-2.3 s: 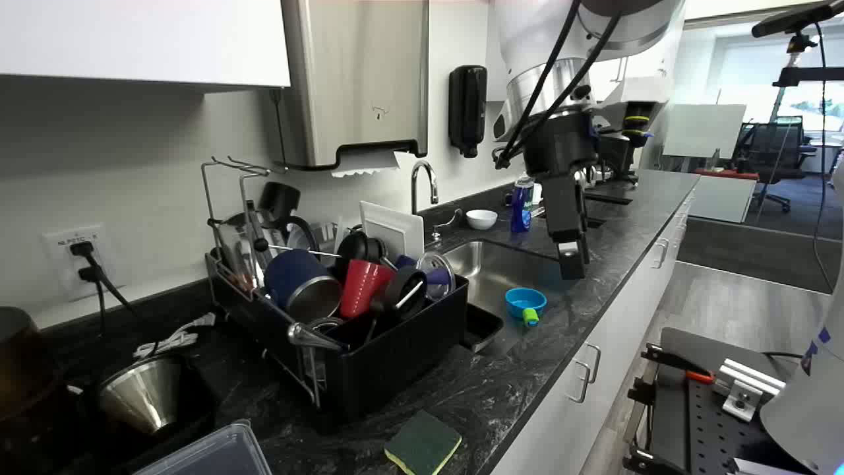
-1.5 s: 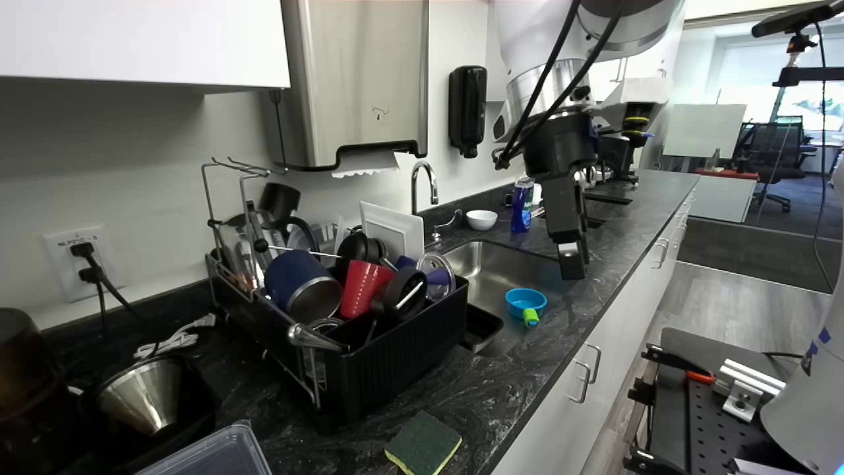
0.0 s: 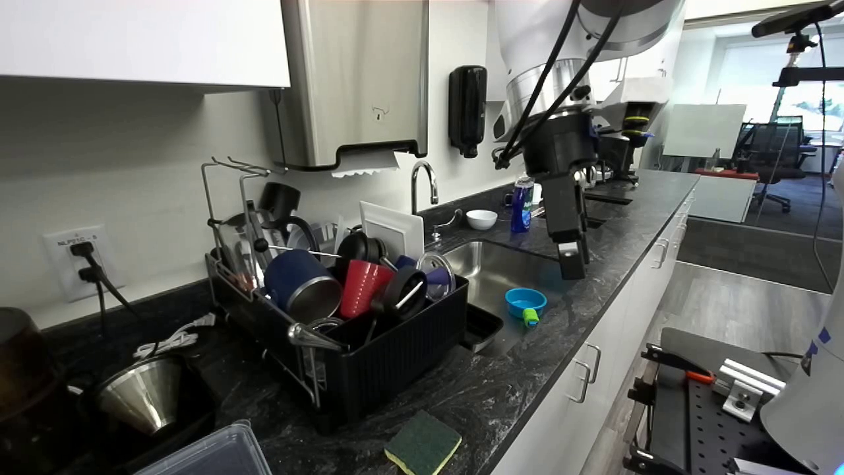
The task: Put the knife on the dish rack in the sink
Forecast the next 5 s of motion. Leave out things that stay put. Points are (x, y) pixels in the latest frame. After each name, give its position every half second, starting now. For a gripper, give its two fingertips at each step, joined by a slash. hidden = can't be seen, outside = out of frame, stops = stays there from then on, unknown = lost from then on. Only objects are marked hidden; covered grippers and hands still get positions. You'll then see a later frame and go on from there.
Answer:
gripper: (576, 264)/(572, 278) (576, 264)/(572, 278) (576, 264)/(572, 278) (553, 273)/(562, 290) (508, 291)/(531, 311) (470, 288)/(507, 302) (435, 266)/(482, 276) (409, 265)/(462, 273) (404, 271)/(458, 278) (395, 280)/(455, 289) (354, 286)/(419, 300)

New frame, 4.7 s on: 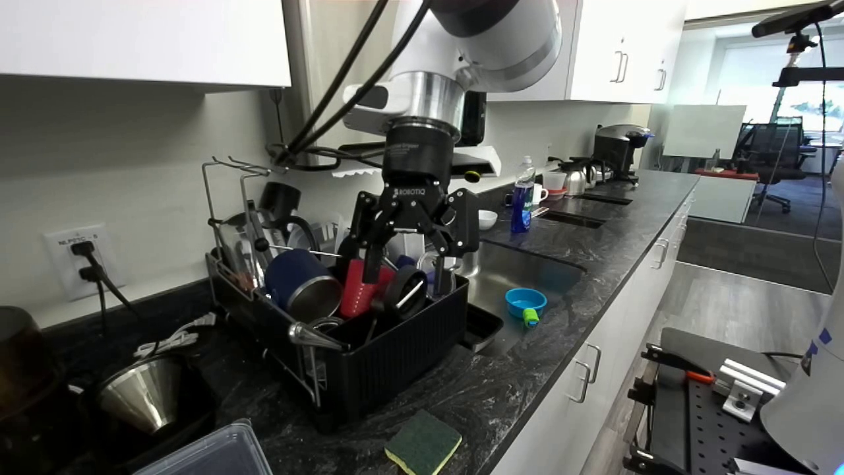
silver knife: (335, 344) (335, 344) (335, 344) (335, 344) (335, 344) (335, 344) (335, 343) (335, 328) (334, 308) (334, 287) (335, 254)
gripper: (373, 283)/(438, 294) (338, 290)/(400, 308) (311, 298)/(375, 319) (301, 314)/(365, 333) (287, 327)/(353, 345) (284, 335)/(350, 351) (299, 352)/(331, 360) (316, 360)/(325, 362) (312, 345)/(321, 347) (310, 297)/(320, 299) (313, 260)/(322, 263)

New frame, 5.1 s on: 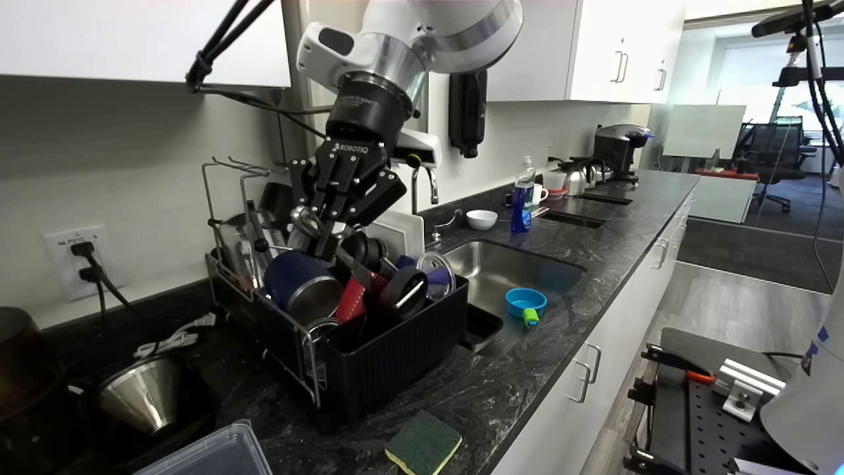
silver knife: (335, 249) (331, 225) (322, 183) (357, 170) (390, 161) (418, 167) (438, 178) (452, 192) (463, 203) (468, 209) (476, 221)
gripper: (313, 257)/(322, 259) (300, 227)/(310, 230) (291, 182)/(301, 185) (323, 165)/(333, 167) (357, 156)/(365, 158) (388, 163)/(395, 165) (412, 176)/(418, 177) (430, 192)/(435, 194) (440, 206)/(444, 207) (443, 206)/(445, 207) (447, 219)/(447, 220)

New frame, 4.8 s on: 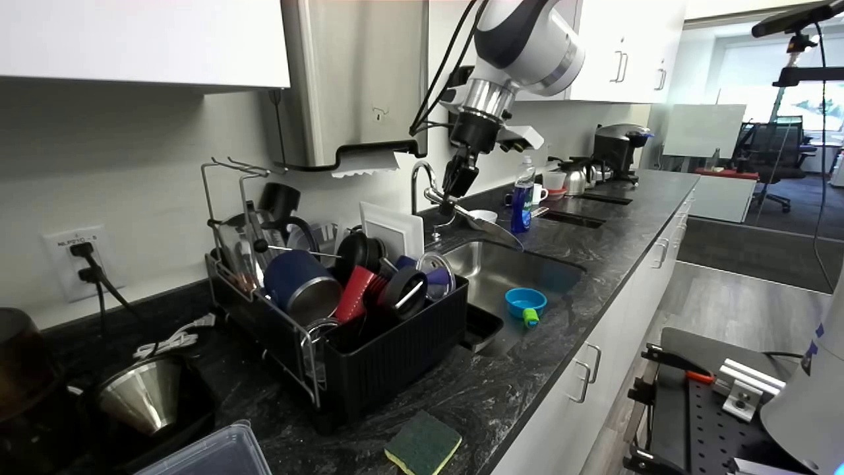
silver knife: (472, 218) (481, 225) (477, 232) (478, 232) (479, 232) (477, 238) (476, 245) (475, 251) (488, 264) (495, 276) (491, 281)
gripper: (444, 214)/(445, 215) (450, 221)/(450, 222) (445, 228)/(446, 229) (445, 228)/(445, 230) (445, 228)/(445, 229) (451, 223)/(451, 224) (448, 233)/(446, 234) (451, 240)/(449, 241) (462, 252)/(459, 253) (469, 269)/(467, 271) (463, 271)/(461, 273)

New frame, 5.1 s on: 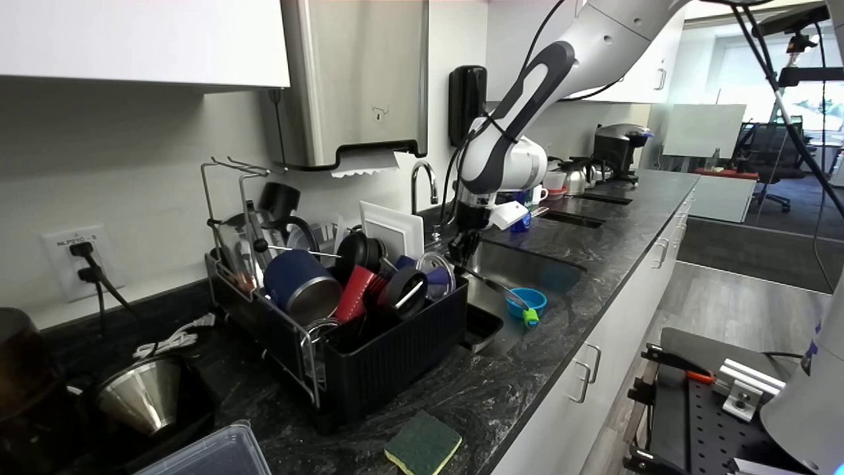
silver knife: (489, 282) (479, 289) (481, 293) (480, 296) (474, 299) (469, 302) (459, 303) (454, 304) (451, 305) (455, 322) (455, 322)
gripper: (460, 272)/(458, 273) (450, 277)/(448, 279) (455, 284)/(453, 286) (454, 287)/(452, 289) (454, 294)/(453, 296) (446, 297)/(444, 299) (436, 298)/(435, 301) (431, 300)/(429, 303) (431, 300)/(429, 302) (434, 294)/(428, 306) (438, 279)/(429, 296)

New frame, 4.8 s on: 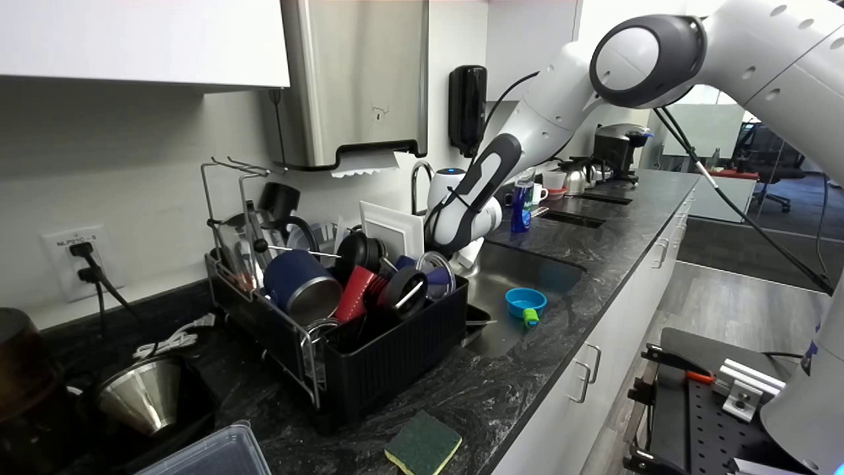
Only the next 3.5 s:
gripper: (435, 284)/(425, 301) (453, 275)/(444, 292) (471, 269)/(463, 286) (486, 262)/(478, 278) (496, 250)/(490, 266) (503, 231)/(496, 246) (504, 223)/(497, 236) (505, 223)/(498, 237)

